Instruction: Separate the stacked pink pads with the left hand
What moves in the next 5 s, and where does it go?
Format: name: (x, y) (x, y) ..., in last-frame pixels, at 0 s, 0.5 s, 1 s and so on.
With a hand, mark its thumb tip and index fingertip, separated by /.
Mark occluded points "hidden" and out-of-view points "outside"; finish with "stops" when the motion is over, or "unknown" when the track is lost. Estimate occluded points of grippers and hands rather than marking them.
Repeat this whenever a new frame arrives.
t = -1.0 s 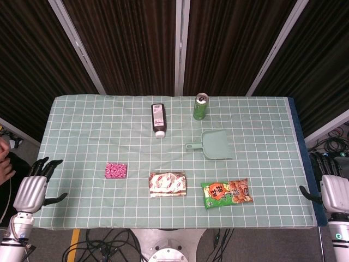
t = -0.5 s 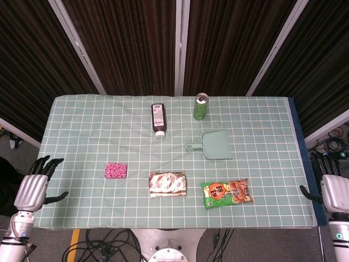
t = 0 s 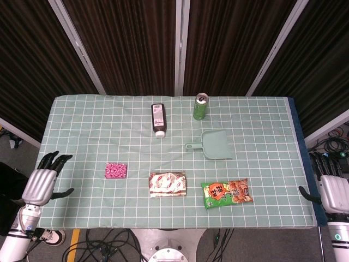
pink patterned pad: (116, 171) (116, 171) (116, 171) (116, 171) (116, 171) (116, 171) (116, 171) (116, 171) (114, 168) (105, 160) (92, 150)
left robot hand: (74, 189)/(73, 156) (97, 184)/(100, 152) (110, 184)/(116, 155) (117, 184)/(123, 157) (117, 183)/(124, 158) (118, 181)/(123, 158) (118, 180)/(124, 158) (118, 179)/(123, 159) (116, 176)/(121, 158) (107, 169)/(111, 150) (96, 159)/(98, 139)
right robot hand: (299, 187)/(310, 153) (292, 186)/(300, 152) (293, 184)/(302, 151) (294, 184)/(304, 151) stops

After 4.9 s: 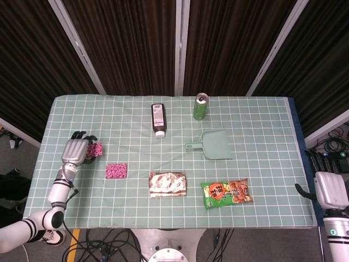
pink patterned pad: (116, 171) (116, 171) (116, 171) (116, 171) (116, 171) (116, 171) (116, 171) (117, 171) (116, 169) (119, 162) (131, 153)
left robot hand: (95, 158)/(97, 139) (99, 163)/(101, 139) (115, 178)/(120, 152) (117, 182)/(122, 157) (118, 181)/(122, 157) (118, 180)/(122, 157) (118, 180)/(122, 158) (119, 179)/(122, 159) (118, 177)/(122, 157) (122, 170)/(125, 151) (133, 160)/(137, 140)
right robot hand: (295, 184)/(305, 151) (296, 184)/(306, 151) (297, 184)/(307, 151) (298, 184)/(309, 151) (298, 184)/(309, 151) (298, 184)/(309, 151) (298, 184)/(309, 151) (298, 185)/(309, 151) (299, 184)/(310, 151) (299, 184)/(310, 151) (301, 184)/(313, 151)

